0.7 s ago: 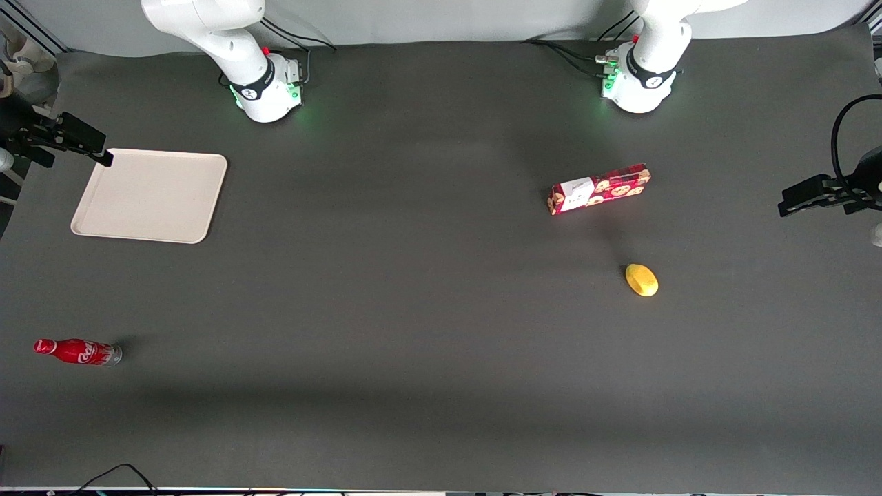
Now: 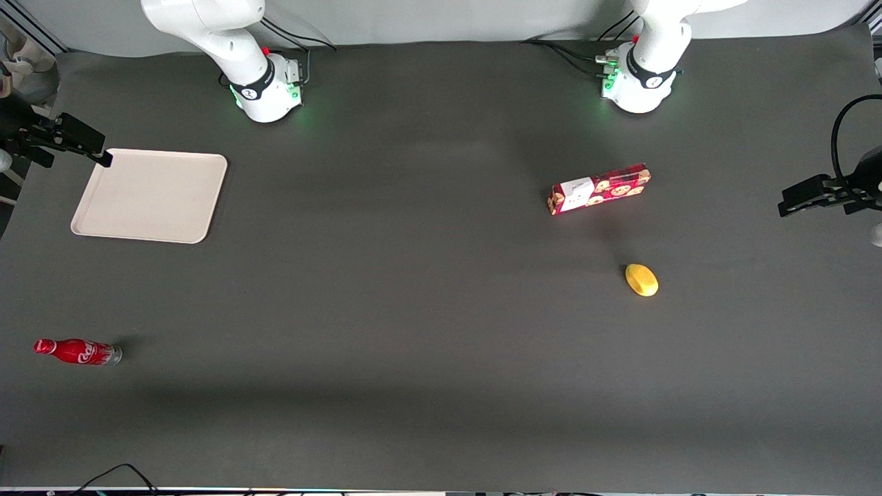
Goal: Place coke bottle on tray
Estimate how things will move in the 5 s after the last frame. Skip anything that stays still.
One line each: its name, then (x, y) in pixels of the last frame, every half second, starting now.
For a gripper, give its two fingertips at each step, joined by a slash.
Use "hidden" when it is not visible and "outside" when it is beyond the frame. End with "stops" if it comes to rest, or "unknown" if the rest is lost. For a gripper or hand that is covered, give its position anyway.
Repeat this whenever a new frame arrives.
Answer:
red coke bottle: (81, 351) (81, 351) (81, 351) (81, 351) (81, 351) (81, 351) (81, 351) (81, 351) (81, 352) (79, 355) (48, 329)
gripper: (54, 162)/(107, 161) (43, 187)/(96, 189) (27, 260)/(78, 263) (2, 317)/(53, 315) (9, 342)/(57, 338) (17, 351)/(64, 345) (27, 351)/(71, 347) (39, 354)/(73, 350) (52, 355)/(67, 353) (49, 359)/(65, 357) (7, 326)/(26, 325)

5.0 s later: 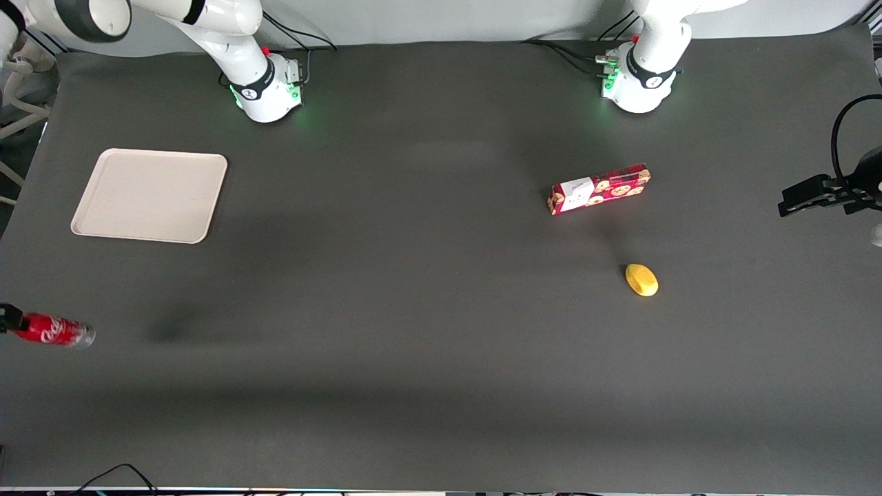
red coke bottle: (48, 329) (59, 265) (70, 201) (74, 172) (76, 175) (79, 177) (83, 177) (84, 176) (83, 176) (83, 176) hidden
gripper: (7, 326)/(26, 325) outside/(12, 228) (15, 172)/(30, 174) (34, 157)/(48, 157) (43, 166)/(57, 166) (51, 165)/(65, 165) (56, 167)/(70, 166) (54, 167)/(73, 167) (27, 175)/(67, 174) (3, 199)/(51, 200) (85, 199)/(137, 203)

